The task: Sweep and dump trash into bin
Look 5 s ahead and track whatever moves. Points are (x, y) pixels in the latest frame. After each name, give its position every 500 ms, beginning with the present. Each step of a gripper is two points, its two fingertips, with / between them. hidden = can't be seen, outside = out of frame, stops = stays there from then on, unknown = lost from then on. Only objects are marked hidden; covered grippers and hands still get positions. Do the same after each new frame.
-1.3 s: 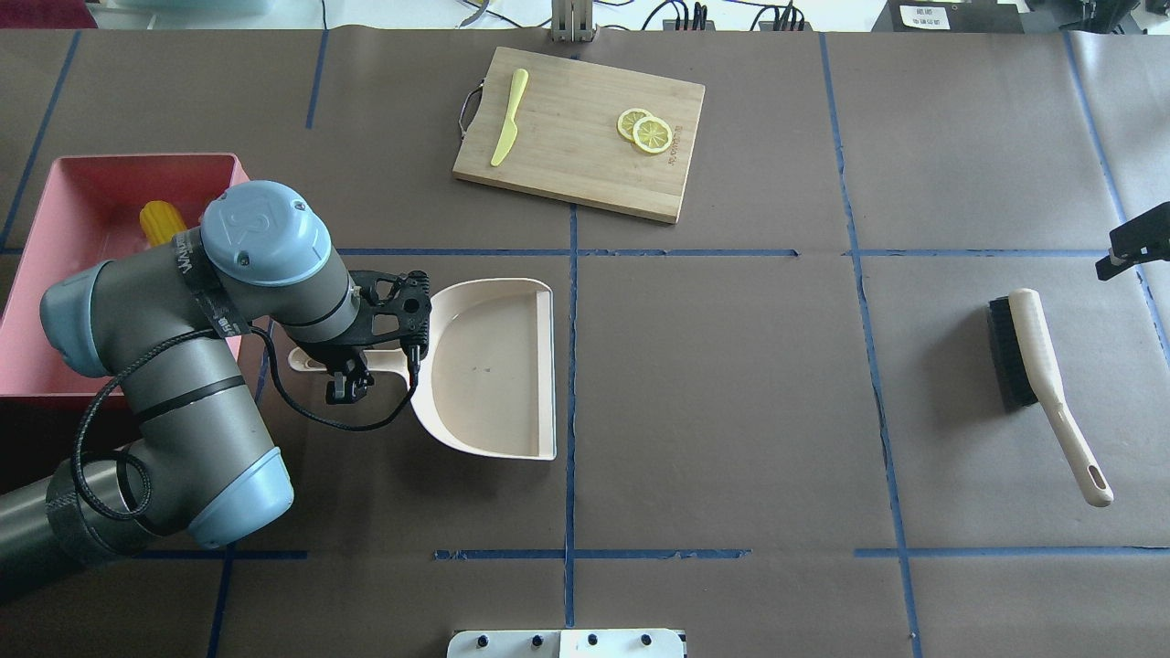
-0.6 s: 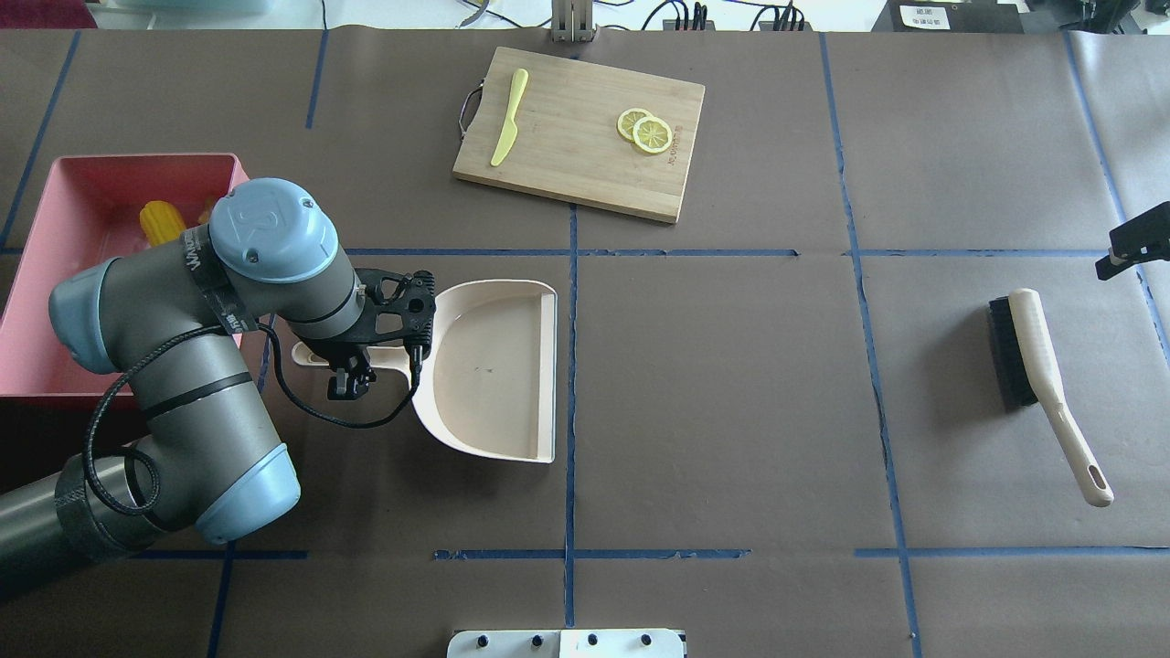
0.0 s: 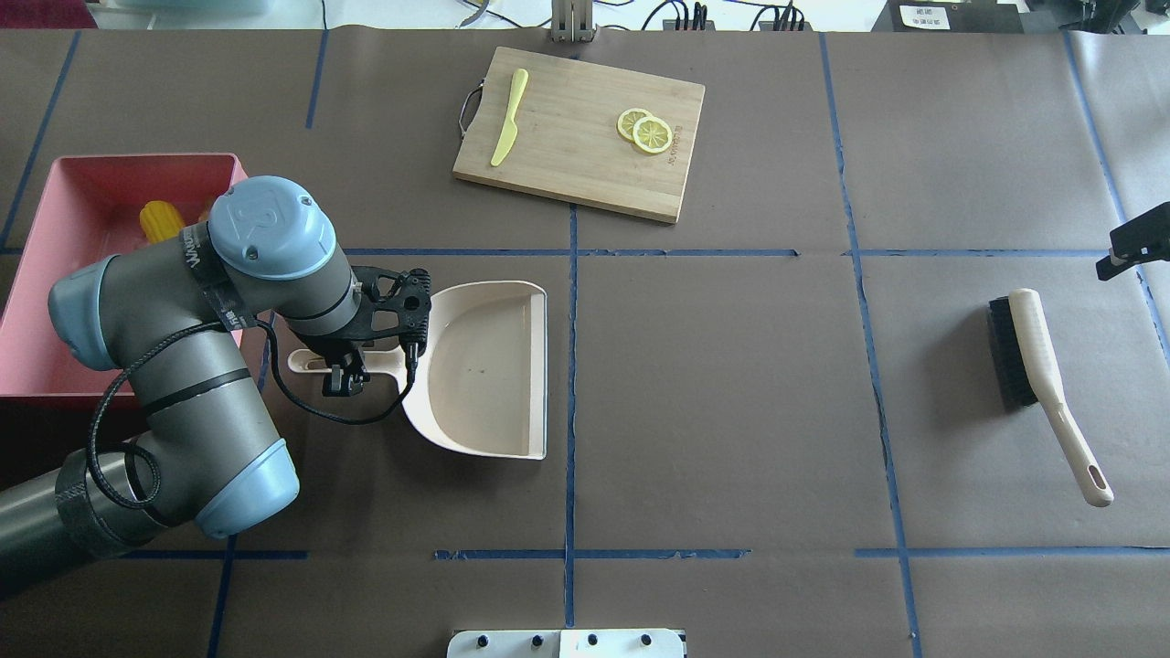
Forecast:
robot's left gripper: (364, 351)/(361, 378) (362, 333)/(357, 381) (356, 293)/(355, 364) (214, 185)/(252, 250) outside/(53, 183) outside outside outside outside outside outside
robot's right gripper: (1100, 275)/outside (1100, 275)/outside (1102, 272)/outside (1113, 246)/outside (1113, 223)/outside (1113, 214)/outside (1168, 233)/outside outside outside stops

